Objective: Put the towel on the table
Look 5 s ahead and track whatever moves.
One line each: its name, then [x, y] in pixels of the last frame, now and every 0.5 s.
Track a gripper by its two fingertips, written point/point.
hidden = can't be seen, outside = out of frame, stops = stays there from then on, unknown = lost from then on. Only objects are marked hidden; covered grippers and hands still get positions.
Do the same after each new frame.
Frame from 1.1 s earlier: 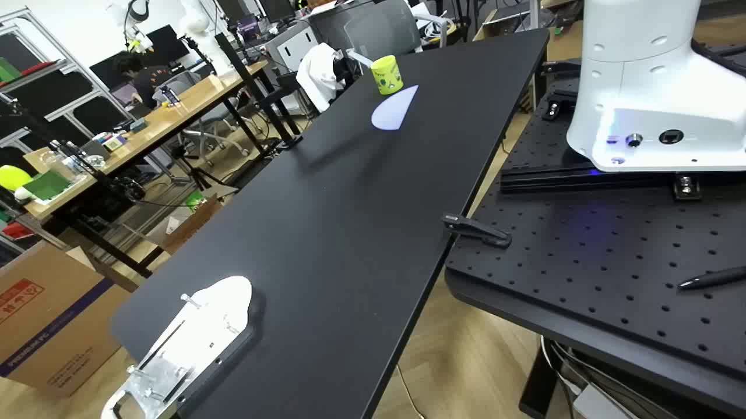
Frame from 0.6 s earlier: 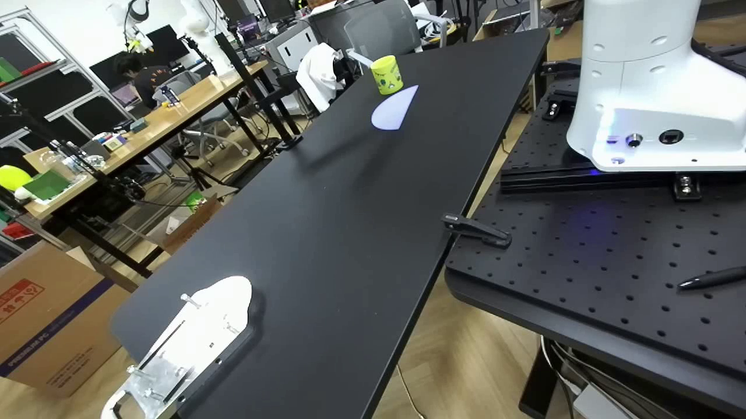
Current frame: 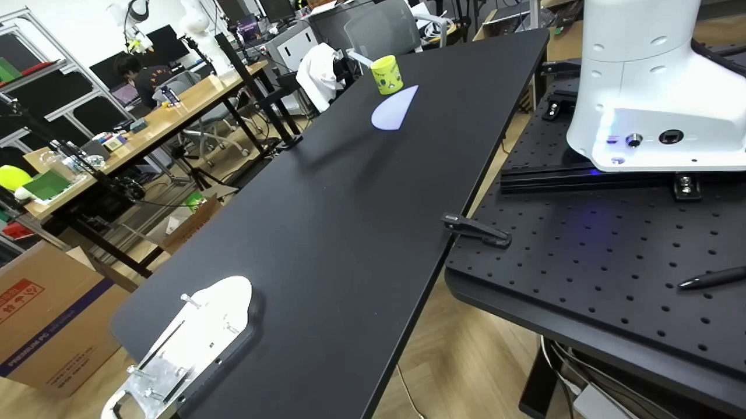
white towel: [319, 77] [319, 77] [319, 77] [319, 77] [319, 77] [319, 75] [319, 73] [318, 70] [315, 38] [332, 19] [343, 39]
black robot gripper: outside outside [281, 26]/[312, 10] [292, 47]/[321, 32] [304, 55]/[327, 42] [310, 55]/[327, 45] [312, 51]/[323, 44] [313, 47]/[320, 43] [303, 15]/[309, 12] outside outside

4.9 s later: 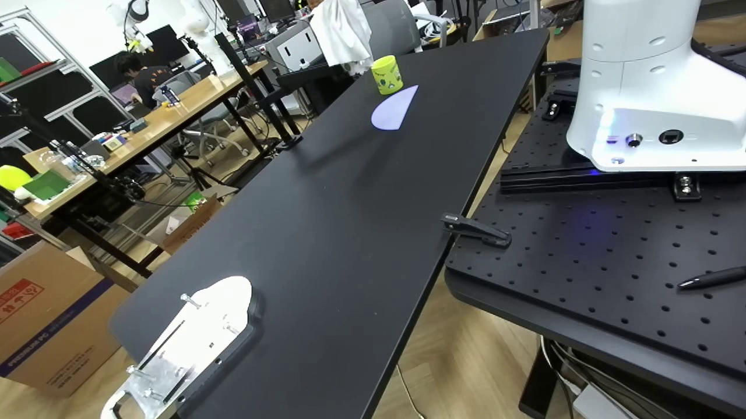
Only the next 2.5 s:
white towel: [343, 33] [347, 78] [351, 112] [350, 143] [347, 174] [345, 191]
black robot gripper: outside [331, 48]/[337, 44] [333, 88]/[339, 85] [335, 112]/[341, 104] [336, 133]/[344, 119] [337, 144]/[345, 127]

